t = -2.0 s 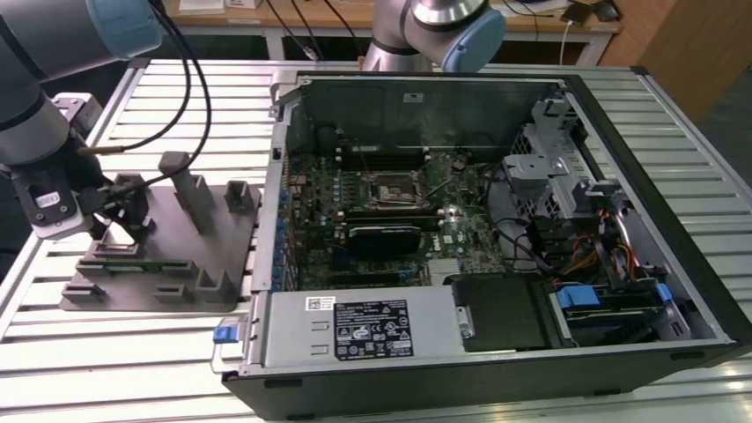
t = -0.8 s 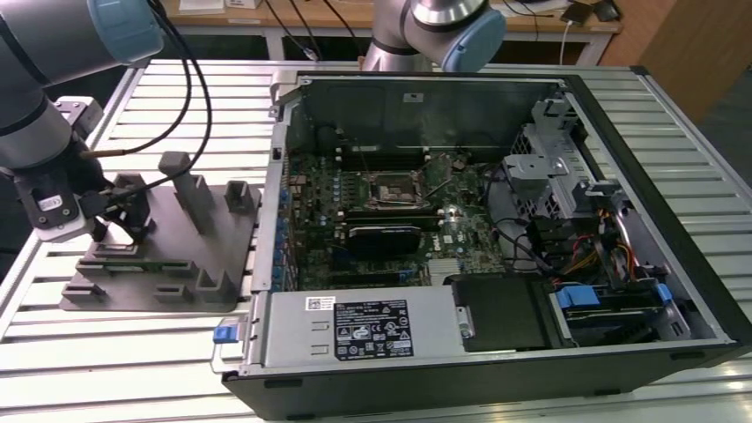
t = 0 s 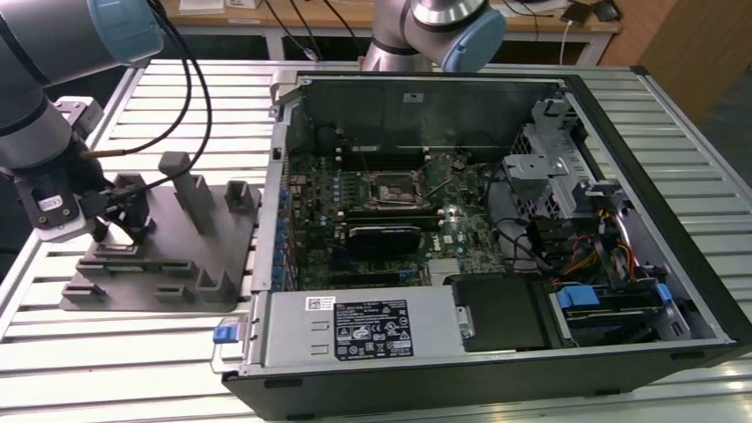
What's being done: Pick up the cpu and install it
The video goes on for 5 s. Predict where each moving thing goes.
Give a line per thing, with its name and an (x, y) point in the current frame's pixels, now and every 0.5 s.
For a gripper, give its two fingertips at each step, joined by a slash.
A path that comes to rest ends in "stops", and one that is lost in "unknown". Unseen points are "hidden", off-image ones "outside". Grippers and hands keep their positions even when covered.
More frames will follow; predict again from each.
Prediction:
silver square CPU: (120, 234) (118, 231) (115, 229) (113, 226) (110, 223) (106, 219) (101, 214) (97, 210) (92, 204) (87, 199) (82, 193)
gripper: (145, 241)/(114, 240) (145, 241)/(114, 240) (143, 238)/(111, 237) (140, 234)/(108, 233) (137, 231)/(105, 230) (134, 227)/(101, 226) (131, 222)/(97, 221) (127, 217)/(93, 216) (122, 212)/(88, 211) (118, 205)/(83, 204) (113, 200)/(77, 198)

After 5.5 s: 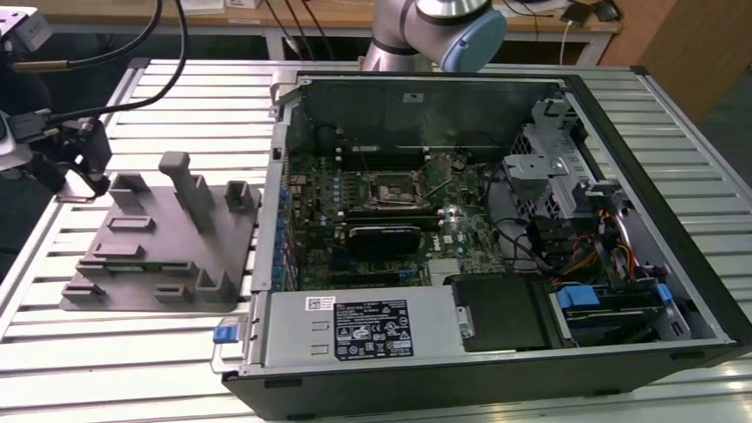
silver square CPU: (78, 187) (72, 181) (66, 175) (60, 169) (53, 161) (47, 155) (39, 147) (32, 139) (28, 135) stops
gripper: (110, 195)/(73, 194) (106, 190)/(69, 189) (102, 184)/(64, 183) (97, 178)/(59, 177) (92, 171)/(52, 170) (86, 165)/(47, 163) (81, 157)/(40, 156) (74, 149)/(33, 147) stops

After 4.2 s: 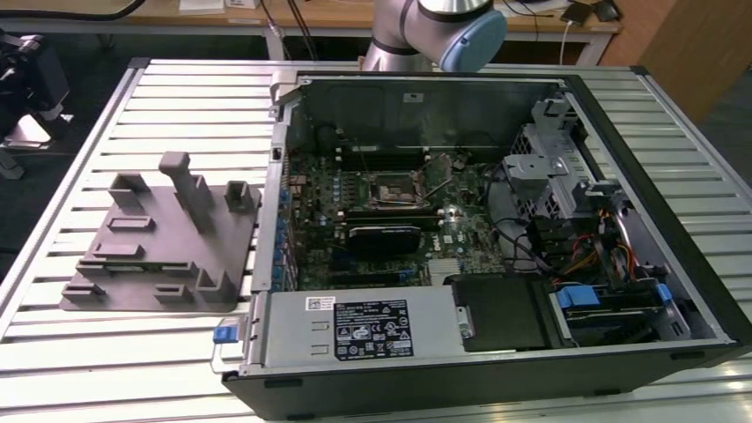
silver square CPU: (27, 133) (29, 133) (33, 133) (41, 133) (51, 132) (63, 132) (75, 132) (87, 132) (100, 131) (110, 130) (119, 130)
gripper: (71, 144)/(28, 142) (71, 144)/(29, 142) (77, 144)/(35, 142) (83, 144)/(41, 142) (93, 144)/(51, 142) (104, 143)/(62, 142) (116, 143)/(74, 142) (127, 143)/(85, 142) (137, 143)/(95, 142) (147, 143)/(105, 141) (156, 143)/(114, 141)

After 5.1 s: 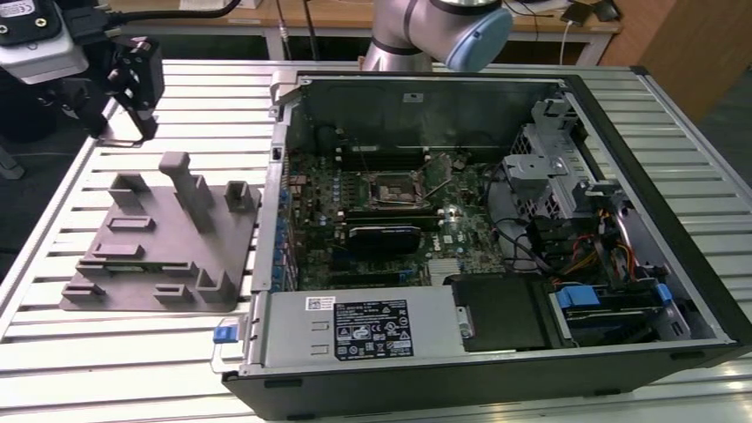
silver square CPU: (121, 130) (129, 130) (136, 130) (144, 129) (153, 129) (162, 129) (172, 129) (182, 129) (193, 129) (203, 129) (214, 128)
gripper: (157, 143)/(116, 141) (165, 143)/(123, 141) (172, 143)/(131, 141) (179, 143)/(138, 141) (187, 143)/(146, 141) (196, 142)/(155, 141) (206, 142)/(165, 141) (215, 142)/(174, 141) (226, 142)/(185, 141) (235, 142)/(194, 141) (245, 142)/(204, 140)

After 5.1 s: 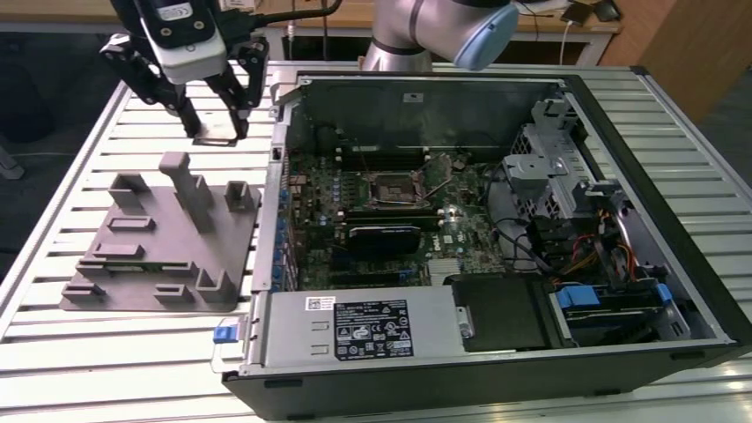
silver square CPU: (216, 128) (232, 128) (251, 128) (272, 128) (294, 128) (316, 127) (338, 127) (362, 127) (378, 127) (398, 127) (404, 127)
gripper: (248, 142)/(207, 140) (262, 142)/(222, 140) (281, 142)/(240, 140) (301, 141)/(261, 140) (321, 141)/(281, 140) (341, 141)/(302, 139) (362, 141)/(322, 139) (382, 140)/(342, 139) (401, 140)/(362, 139) (417, 140)/(378, 139) (426, 140)/(388, 139)

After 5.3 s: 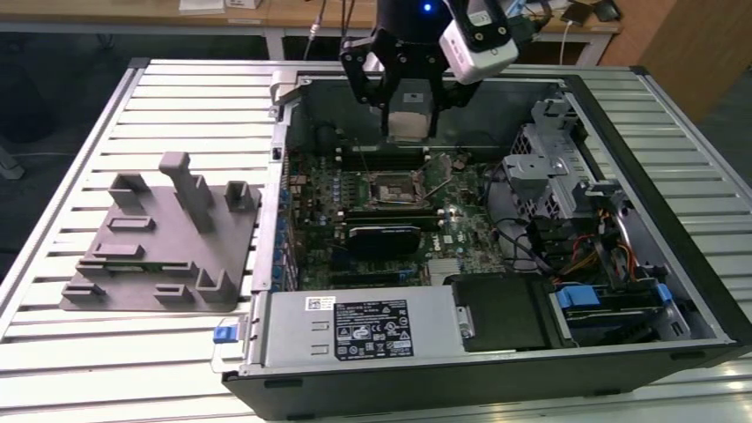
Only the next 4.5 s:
silver square CPU: (408, 127) (407, 132) (406, 138) (406, 144) (405, 149) (405, 154) (404, 159) (404, 163) (403, 167) (402, 171)
gripper: (427, 140)/(388, 139) (426, 143)/(388, 142) (426, 149)/(388, 148) (424, 155)/(387, 153) (423, 160)/(387, 159) (422, 165)/(386, 164) (421, 170)/(386, 169) (421, 174)/(386, 173) (420, 178)/(385, 177) (418, 181)/(384, 180)

